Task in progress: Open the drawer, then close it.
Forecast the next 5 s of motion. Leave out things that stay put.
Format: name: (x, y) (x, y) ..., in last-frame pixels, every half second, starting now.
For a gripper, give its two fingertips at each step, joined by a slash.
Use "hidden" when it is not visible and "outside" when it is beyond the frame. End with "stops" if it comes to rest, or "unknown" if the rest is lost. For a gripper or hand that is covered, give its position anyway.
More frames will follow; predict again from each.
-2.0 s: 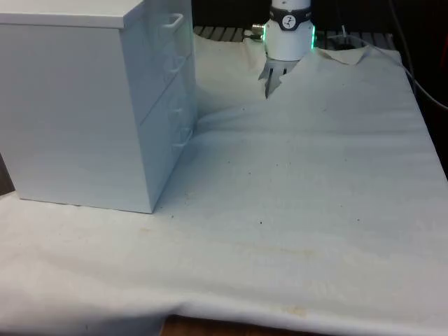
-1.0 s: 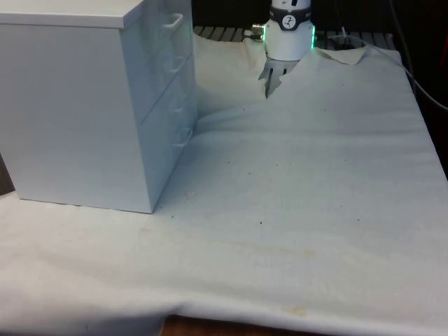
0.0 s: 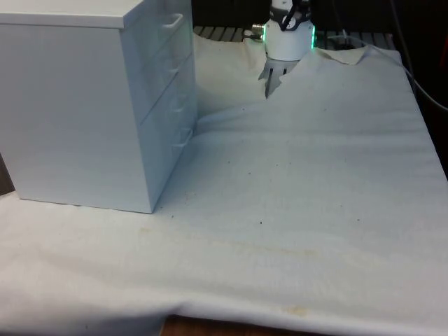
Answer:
black robot gripper: (238, 1)/(282, 29) (227, 14)/(271, 42) (220, 15)/(264, 44) (199, 14)/(245, 45) (180, 13)/(227, 46) (173, 19)/(220, 51) (170, 24)/(213, 53) (175, 26)/(194, 47) (176, 29)/(179, 37) (176, 29)/(180, 37) (183, 29)/(186, 37)

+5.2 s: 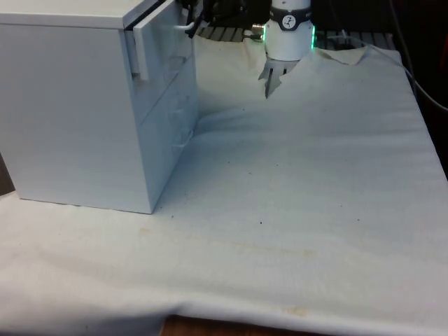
white drawer with handle: (163, 33) (165, 34) (172, 36) (183, 39) (195, 40) (204, 42) (207, 43) (208, 49) (208, 57) stops
black robot gripper: (187, 29)/(190, 37) (196, 29)/(199, 37) (219, 31)/(222, 39) (244, 36)/(247, 43) (271, 38)/(274, 45) (283, 40)/(286, 47) (286, 41)/(288, 48) (280, 31)/(301, 52) (273, 19)/(318, 57) (291, 45)/(333, 82) (293, 65)/(321, 92)

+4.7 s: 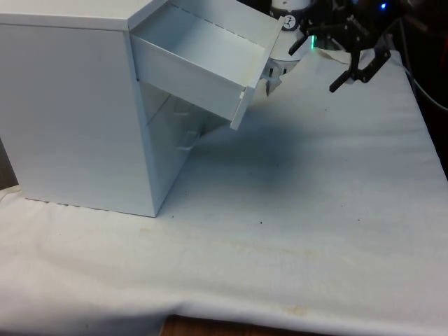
white drawer with handle: (208, 57) (208, 57) (208, 57) (208, 57) (206, 55) (200, 48) (193, 43) (184, 39) (176, 37) (170, 35) (167, 34)
black robot gripper: (290, 53)/(331, 90) (294, 74)/(314, 92) (296, 78)/(300, 83) (281, 70)/(285, 75) (268, 58)/(272, 63) (260, 43)/(264, 48) (246, 29)/(249, 35) (228, 22)/(231, 27) (209, 16)/(213, 22) (191, 13)/(194, 19) (182, 12)/(185, 18)

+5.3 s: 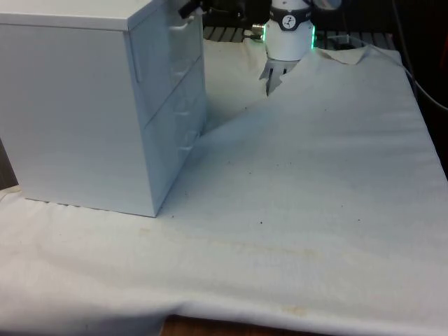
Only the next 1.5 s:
black robot gripper: (180, 11)/(183, 18) (195, 15)/(198, 21) (209, 18)/(213, 24) (235, 31)/(239, 36)

